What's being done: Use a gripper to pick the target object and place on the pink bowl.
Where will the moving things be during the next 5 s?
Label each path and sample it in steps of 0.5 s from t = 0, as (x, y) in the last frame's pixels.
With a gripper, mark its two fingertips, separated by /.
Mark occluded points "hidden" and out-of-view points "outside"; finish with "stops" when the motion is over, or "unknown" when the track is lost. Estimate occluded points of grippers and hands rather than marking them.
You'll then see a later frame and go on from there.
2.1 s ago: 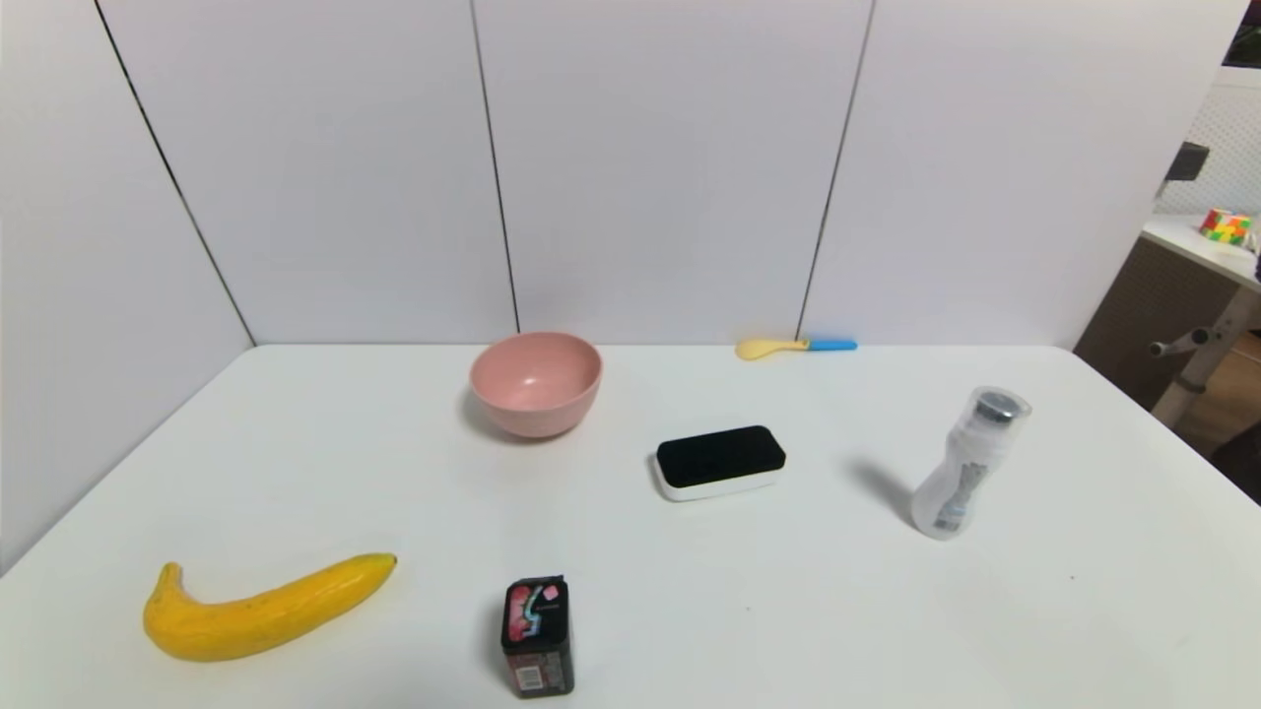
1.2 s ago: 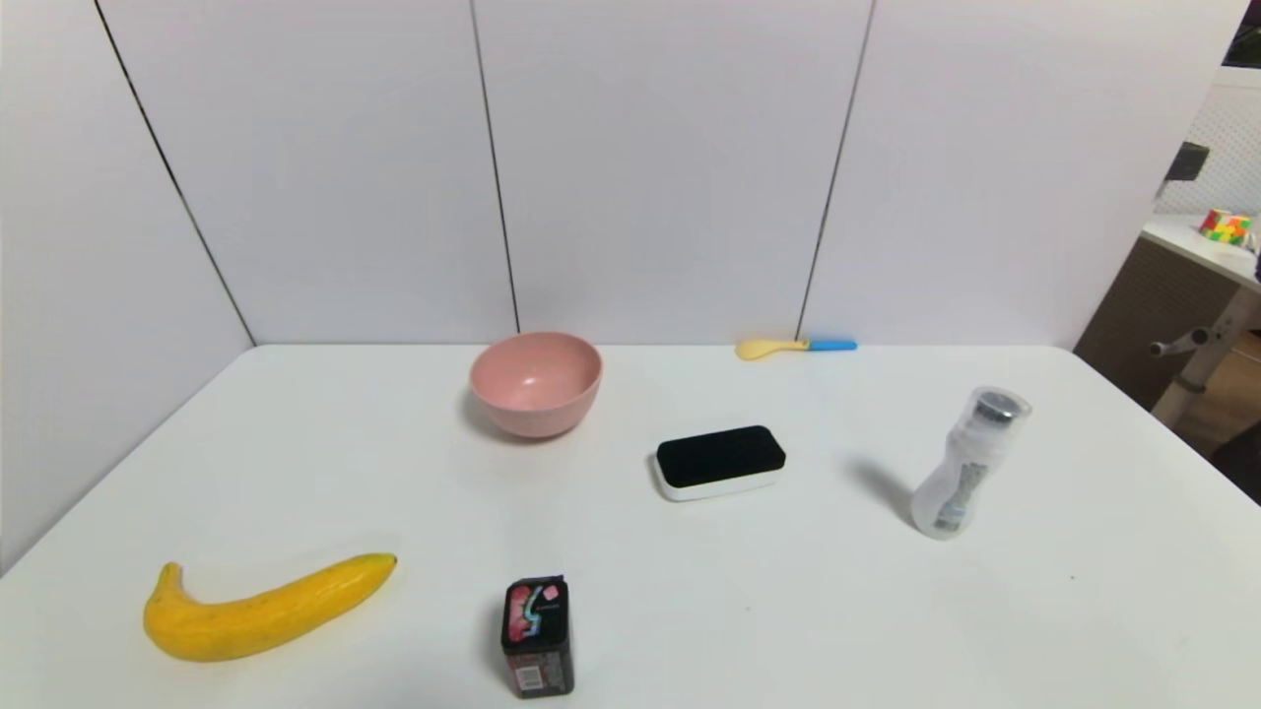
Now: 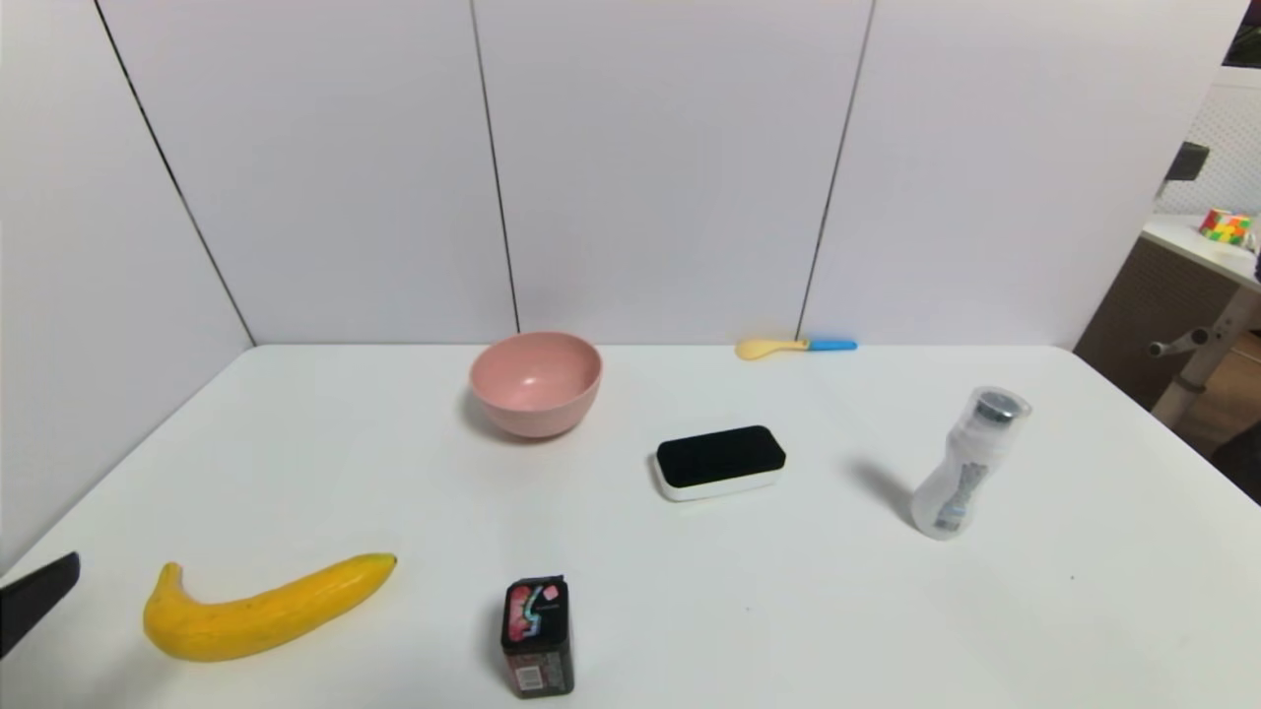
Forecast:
yellow banana: (266, 614) (266, 614) (266, 614) (266, 614) (266, 614) (266, 614) (266, 614) (266, 614) (266, 614) (271, 600) (297, 507)
robot's left gripper: outside/(39, 578) (98, 418)/(201, 497) (226, 493)/(229, 610) (267, 532)/(256, 643) (280, 549)/(273, 659) (281, 547)/(274, 656) (282, 549)/(273, 659) (289, 551)/(280, 658) (290, 559)/(281, 666) (288, 582)/(283, 636) (297, 560)/(294, 592)

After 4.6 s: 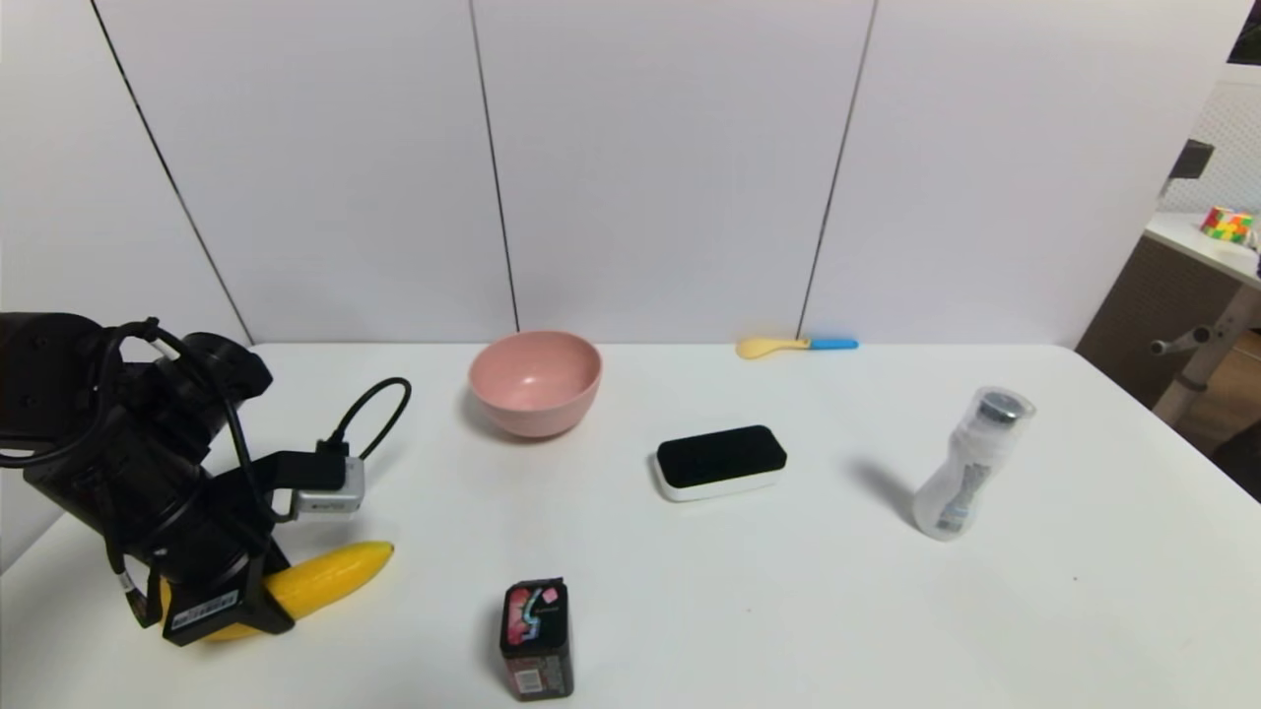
yellow banana: (272, 597) (304, 485) (368, 394) (481, 337) (542, 318) (563, 337) (568, 363) (542, 366) stops
robot's left gripper: (287, 587)/(284, 628) (305, 534)/(303, 566) (381, 366)/(387, 394) (500, 329)/(507, 353) (560, 308)/(567, 329) (589, 323)/(596, 343) (585, 321)/(601, 364) (563, 289)/(586, 346) (475, 254)/(504, 328) (261, 357)/(303, 480) (69, 533)/(161, 675)

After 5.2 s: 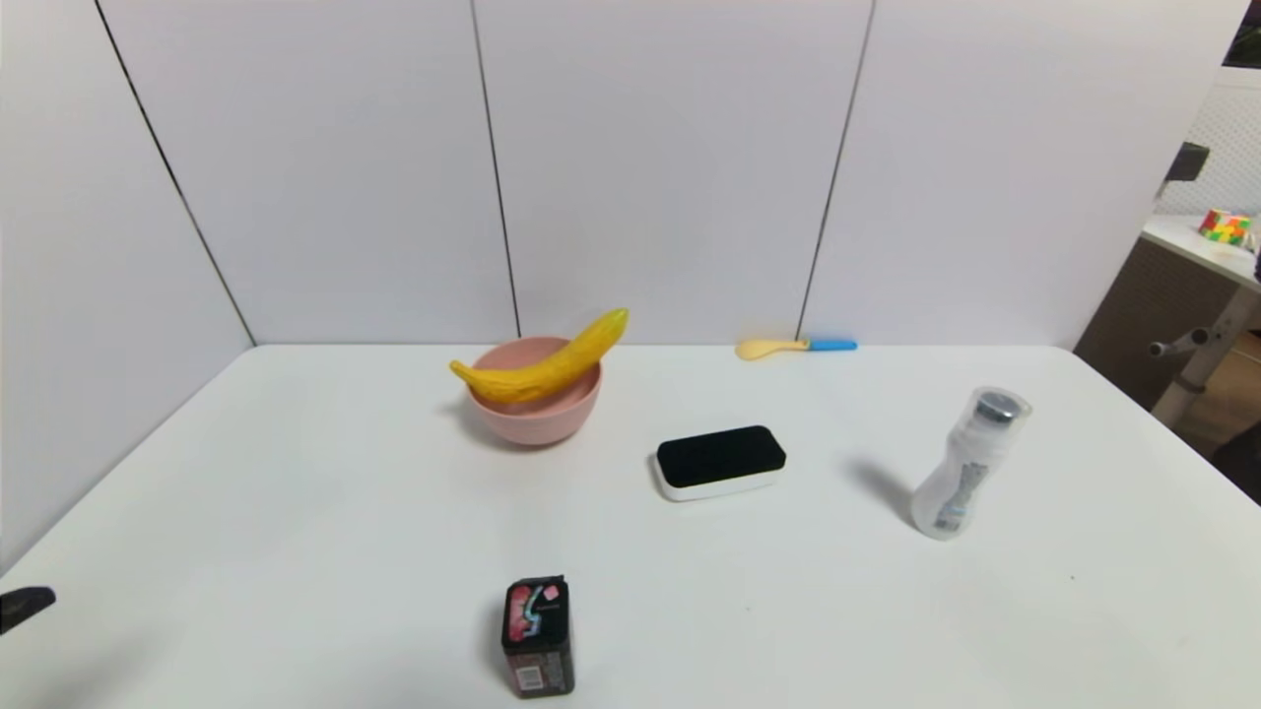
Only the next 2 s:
robot's left gripper: (19, 603)/outside outside outside stops

